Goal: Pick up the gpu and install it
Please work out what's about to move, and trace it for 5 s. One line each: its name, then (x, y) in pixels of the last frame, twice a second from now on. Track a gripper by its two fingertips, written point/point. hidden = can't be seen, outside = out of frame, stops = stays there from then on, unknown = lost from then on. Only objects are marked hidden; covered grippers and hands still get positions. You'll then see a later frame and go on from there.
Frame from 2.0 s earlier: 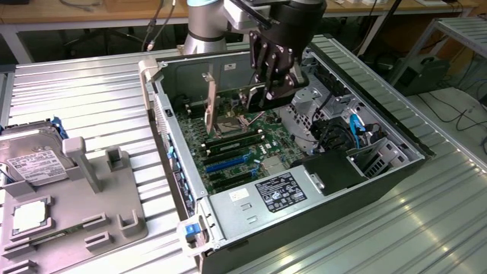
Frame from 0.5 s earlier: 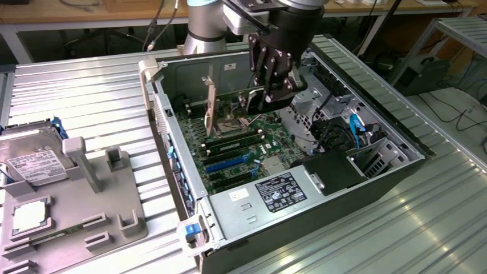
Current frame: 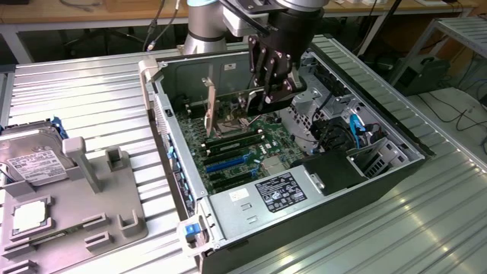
graphics card: (250, 103) (250, 104) (250, 105) (250, 107) (249, 108) (249, 109) (249, 110) (248, 114) (246, 121) (245, 129) (243, 134)
gripper: (259, 100)/(264, 107) (259, 101)/(264, 108) (258, 102)/(263, 109) (258, 103)/(263, 110) (258, 103)/(263, 111) (258, 104)/(262, 112) (257, 106)/(262, 113) (257, 107)/(262, 114) (255, 113)/(260, 120) (253, 123)/(257, 130) (252, 126)/(256, 133)

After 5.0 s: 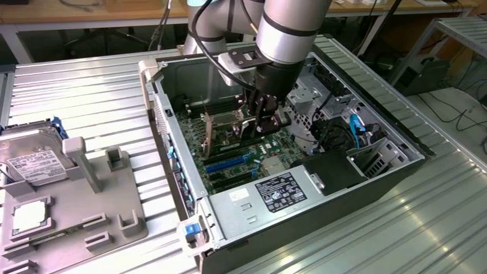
graphics card: (243, 134) (243, 134) (243, 134) (243, 135) (243, 135) (243, 137) (242, 138) (241, 140) (239, 141) (237, 141) (234, 142)
gripper: (252, 126)/(256, 133) (252, 127)/(256, 134) (252, 127)/(256, 134) (252, 127)/(256, 134) (251, 127)/(255, 134) (251, 129)/(255, 136) (250, 131)/(254, 138) (250, 133)/(253, 140) (247, 135)/(251, 142) (246, 136)/(249, 143) (243, 137)/(247, 145)

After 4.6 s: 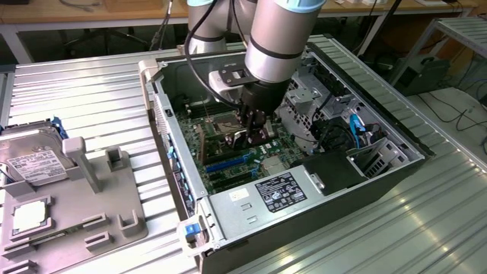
graphics card: (237, 141) (234, 142) (231, 144) (230, 146) (229, 147) (230, 148) (229, 149) stops
gripper: (245, 136)/(249, 143) (242, 138)/(246, 145) (238, 140)/(242, 147) (238, 142)/(242, 150) (236, 143)/(240, 151) (236, 145)/(239, 152) (236, 146)/(239, 154) (234, 147)/(238, 154) stops

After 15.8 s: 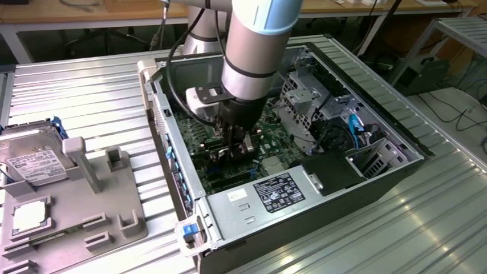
gripper: (227, 148)/(232, 158) (228, 142)/(233, 152) (229, 136)/(234, 146) (231, 140)/(232, 143) (232, 141)/(232, 141) (232, 141)/(232, 141) (232, 141)/(232, 141) (232, 141)/(232, 141) (226, 143)/(226, 143) (220, 144)/(220, 144) (208, 146)/(208, 146)

